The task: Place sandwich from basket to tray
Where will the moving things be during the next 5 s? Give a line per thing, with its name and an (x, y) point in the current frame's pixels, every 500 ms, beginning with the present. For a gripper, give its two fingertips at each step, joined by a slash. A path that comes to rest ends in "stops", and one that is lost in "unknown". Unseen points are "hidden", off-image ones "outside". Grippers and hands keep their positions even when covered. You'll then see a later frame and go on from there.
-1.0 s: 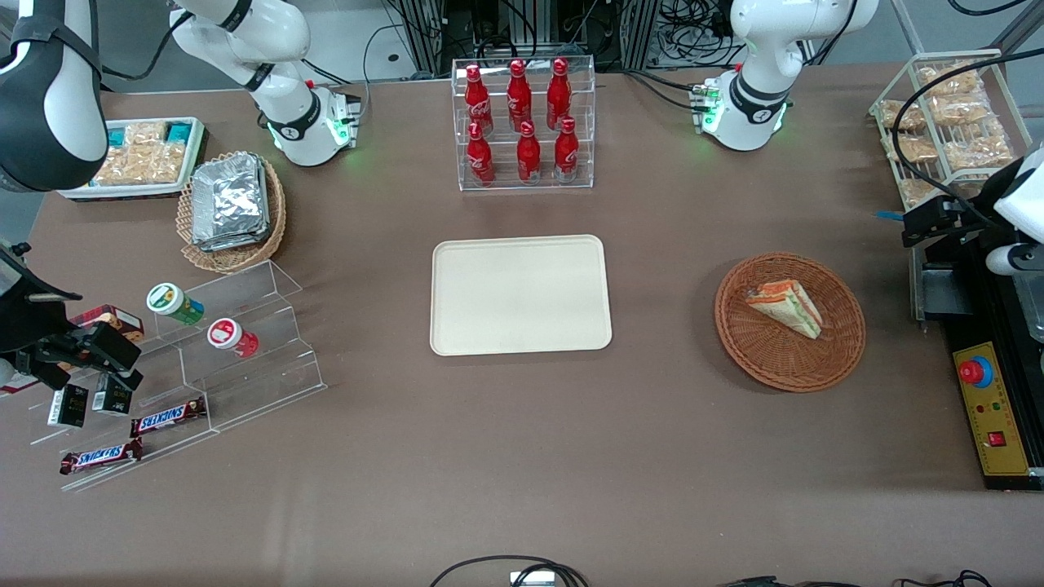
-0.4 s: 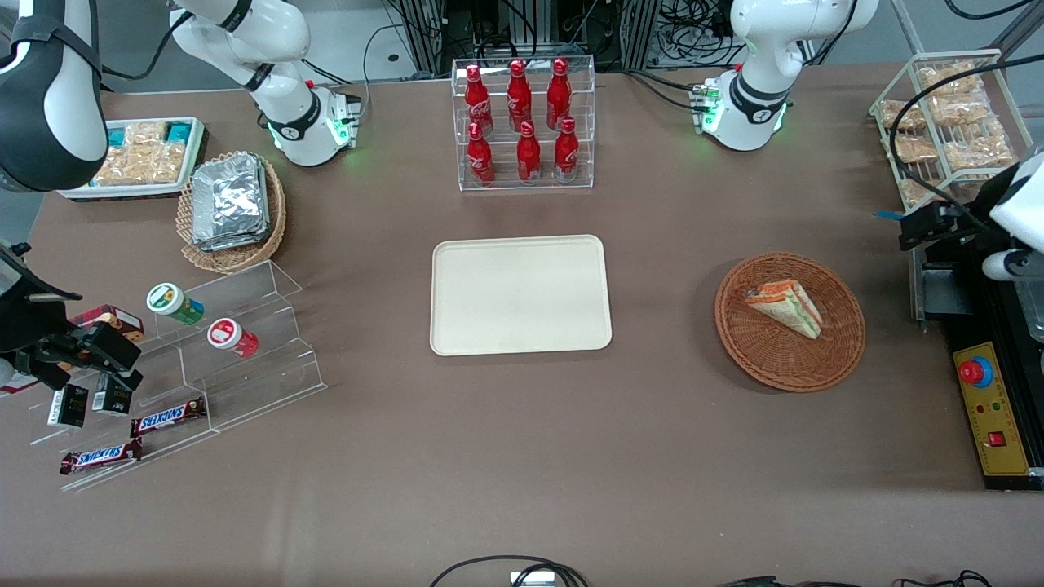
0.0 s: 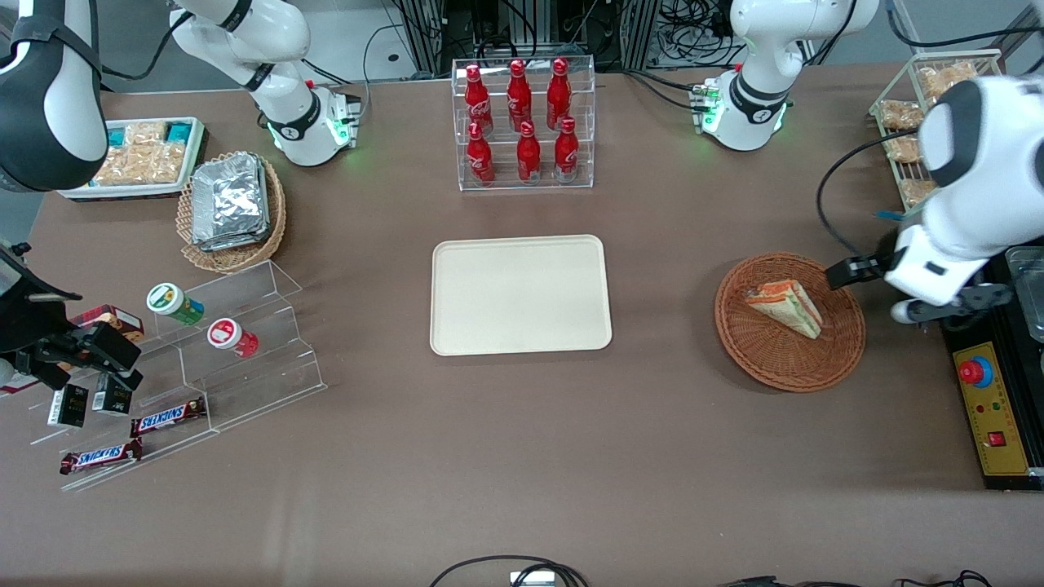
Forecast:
wrapped triangular sandwich: (786, 307) (786, 307) (786, 307) (786, 307) (786, 307) (794, 304) (808, 300) (744, 310) (657, 305) (599, 292) (578, 284)
gripper: (835, 284)/(890, 272) (804, 296)/(846, 273) (790, 302)/(822, 276) (778, 313)/(805, 285) (770, 316)/(794, 291) (776, 310)/(787, 299) (799, 297)/(806, 291) (735, 297)/(746, 294) (643, 288)/(654, 289) (587, 275)/(596, 277) (568, 266)/(577, 269)

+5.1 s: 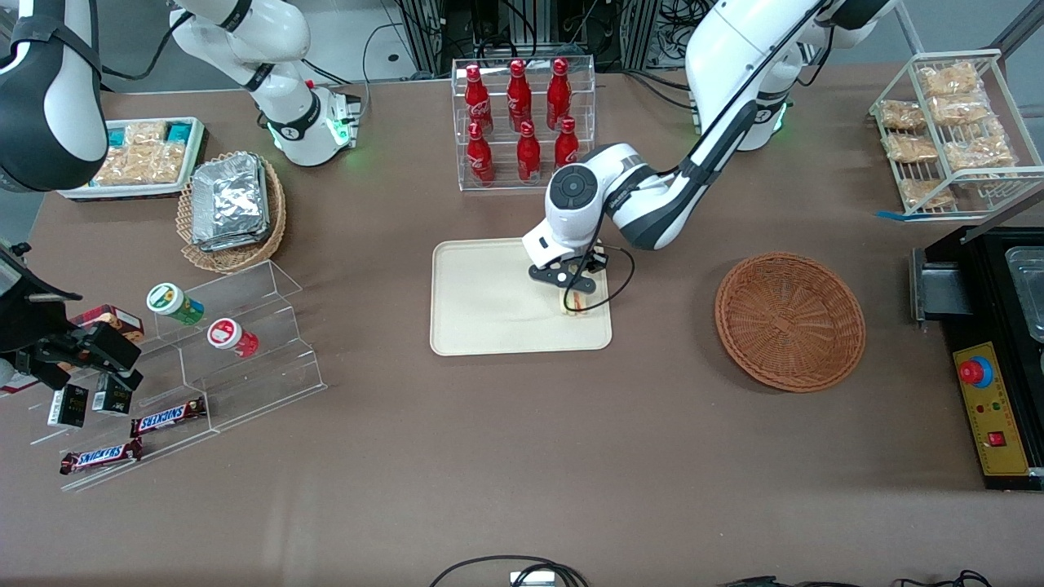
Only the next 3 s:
gripper: (569, 268)/(578, 270) (561, 267)/(586, 273) (558, 281)/(602, 286) (624, 336)/(672, 326) (722, 357)/(772, 336) (798, 345)/(854, 324) (866, 308)/(928, 293)

